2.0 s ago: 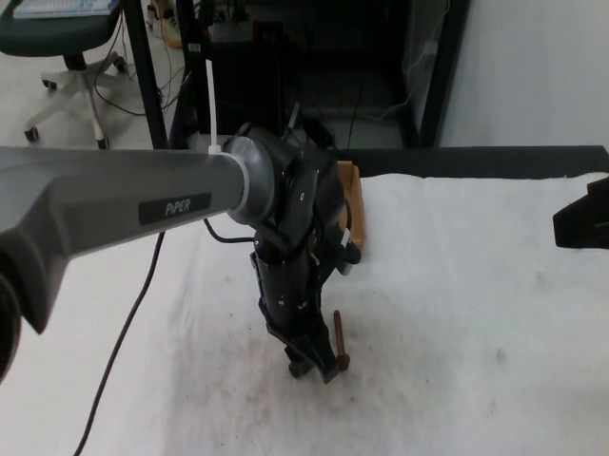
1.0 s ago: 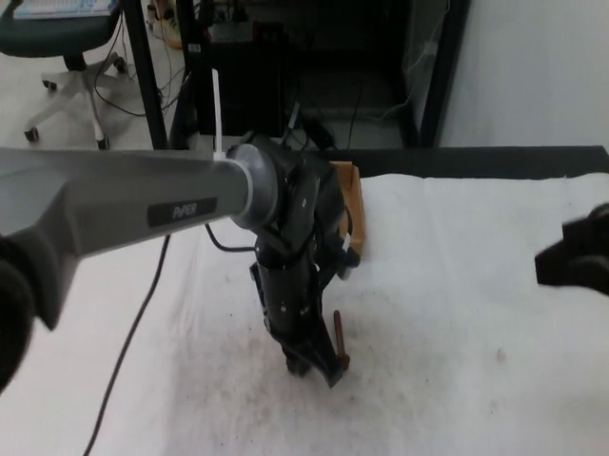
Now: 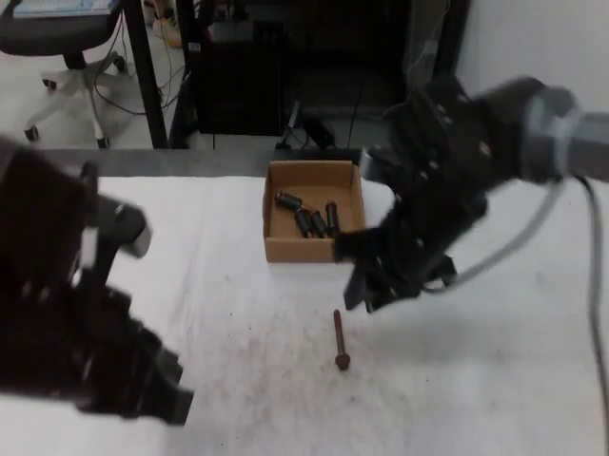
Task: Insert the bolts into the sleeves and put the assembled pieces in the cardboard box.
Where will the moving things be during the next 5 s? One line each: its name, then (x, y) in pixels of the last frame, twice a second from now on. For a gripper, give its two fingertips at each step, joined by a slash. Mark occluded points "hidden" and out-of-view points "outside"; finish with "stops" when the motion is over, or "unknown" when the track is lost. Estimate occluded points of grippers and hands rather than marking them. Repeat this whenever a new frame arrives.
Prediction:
rusty bolt: (341, 342) (341, 342) (342, 341) (343, 341) (324, 336) (297, 332) stops
left gripper: (150, 356)/(169, 371) (147, 366)/(167, 380) (147, 367)/(166, 381) (146, 368)/(165, 382) (147, 365)/(166, 379) (149, 359)/(168, 373) (149, 359)/(168, 373) (149, 359)/(168, 373) (149, 362)/(168, 377) (146, 371)/(165, 386) (145, 373)/(164, 388)
right gripper: (348, 308)/(370, 312) (337, 309)/(357, 310) (336, 324)/(353, 327) (335, 339)/(349, 344) (322, 344)/(330, 343) (305, 348)/(311, 333) (307, 357)/(320, 345) (304, 338)/(326, 347) (300, 325)/(325, 346) (294, 322)/(312, 343) (303, 327)/(313, 350)

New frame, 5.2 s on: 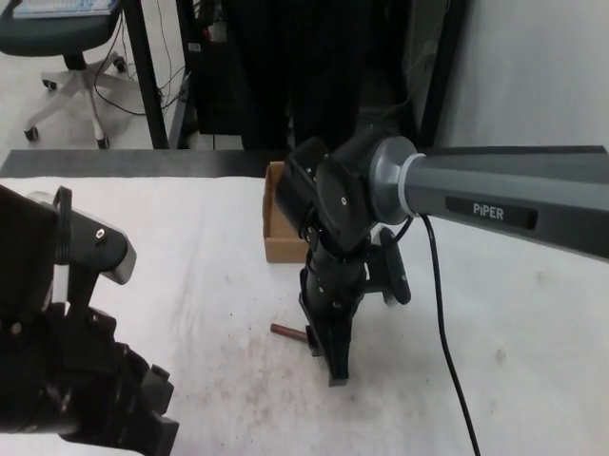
rusty bolt: (298, 336) (298, 336) (291, 331) (303, 332) (319, 339) (319, 339) (319, 339) (319, 339) (319, 339) (321, 343) (355, 352)
right gripper: (310, 332)/(317, 355) (297, 332)/(302, 355) (296, 329)/(299, 346) (333, 341)/(340, 353) (366, 354)/(373, 356) (335, 332)/(344, 337) (315, 334)/(330, 343) (301, 337)/(319, 350) (311, 344)/(327, 359) (312, 354)/(323, 362) (349, 361)/(362, 363)

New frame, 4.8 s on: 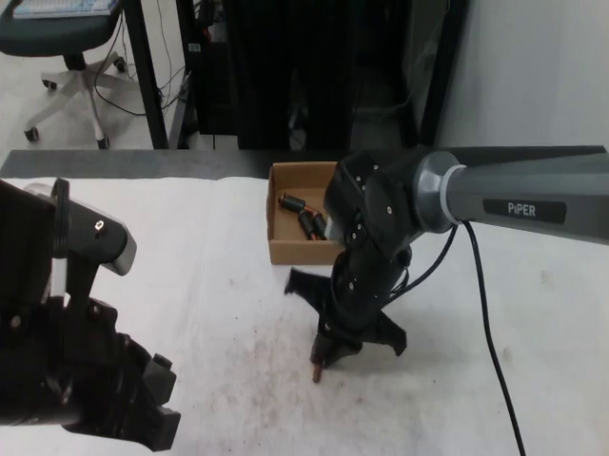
rusty bolt: (322, 351) (406, 353) (383, 348) (380, 356) (378, 362) (379, 362) (379, 362) (371, 356) (406, 78) (414, 28) (410, 39)
black sleeve: hidden hidden hidden hidden hidden hidden hidden hidden (249, 220) (293, 228) (332, 226)
left gripper: (147, 362)/(167, 377) (147, 362)/(167, 377) (147, 361)/(167, 376) (149, 350)/(168, 365) (149, 341)/(168, 356) (149, 341)/(168, 356) (149, 341)/(168, 356) (150, 336)/(169, 352) (234, 237)/(244, 258) (300, 218)/(307, 243) (340, 212)/(347, 240)
right gripper: (313, 360)/(325, 366) (403, 363)/(416, 359) (383, 361)/(394, 353) (366, 351)/(380, 343) (354, 346)/(371, 337) (363, 359)/(379, 348) (367, 370)/(382, 360) (362, 356)/(376, 350) outside outside (403, 12)/(415, 0)

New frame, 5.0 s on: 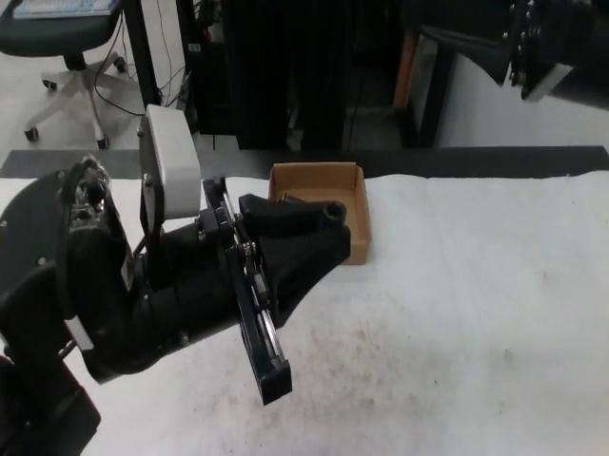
rusty bolt: (410, 39) (324, 75) (322, 84) (317, 95) (315, 103) (313, 101) (303, 104) (284, 127) (279, 177) (301, 193) (321, 196)
black sleeve: (332, 226) (330, 221) (314, 195) (313, 194) (313, 190) (311, 176) (301, 155) (283, 137) (278, 169) (302, 185) (323, 187)
left gripper: (340, 212)/(347, 240) (337, 206)/(345, 236) (318, 179)/(329, 205) (317, 177)/(329, 204) (315, 173)/(328, 198) (309, 158)/(326, 183) (299, 136)/(318, 161) (280, 118)/(300, 142) (275, 157)/(291, 175) (297, 180)/(311, 190) (315, 187)/(329, 194)
right gripper: (403, 12)/(415, 0) (309, 64)/(324, 37) (304, 73)/(321, 46) (301, 83)/(317, 56) (300, 89)/(315, 63) (299, 89)/(314, 62) (297, 91)/(311, 62) (296, 88)/(313, 53) (321, 60)/(335, 35) (404, 77)/(413, 58) (495, 123)/(501, 100)

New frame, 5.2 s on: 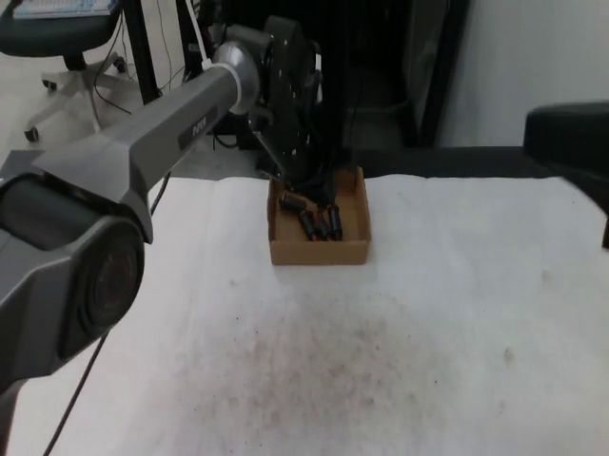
rusty bolt: (324, 200) (329, 216) stops
black sleeve: (327, 192) (334, 211) stops
left gripper: (318, 194)/(332, 201) (311, 160)/(337, 167) outside (143, 236)/(162, 251) (84, 371)/(94, 379) (94, 390)/(104, 397) (99, 429)/(108, 436) stops
right gripper: (526, 141)/(531, 116) (539, 176)/(541, 156) outside outside outside (585, 387)/(594, 367) (569, 417)/(578, 400) (570, 445)/(576, 427) stops

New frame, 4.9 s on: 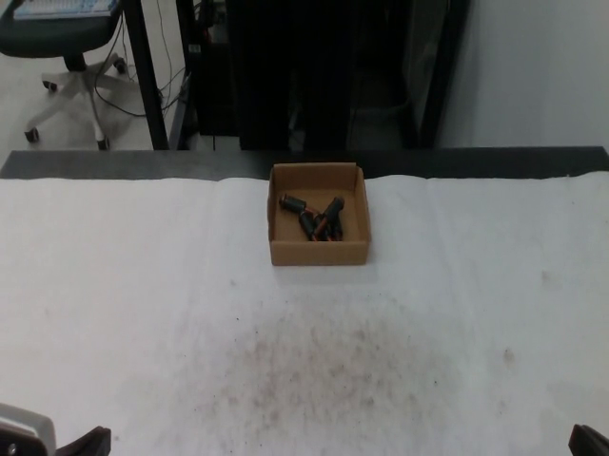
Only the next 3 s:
left gripper: (99, 428)/(108, 435) (97, 420)/(107, 427) (91, 403)/(102, 410) stops
right gripper: (569, 444)/(576, 427) (567, 450)/(573, 433) (565, 442)/(573, 424) (567, 427)/(575, 408) (571, 424)/(582, 417) (577, 430)/(587, 424) outside

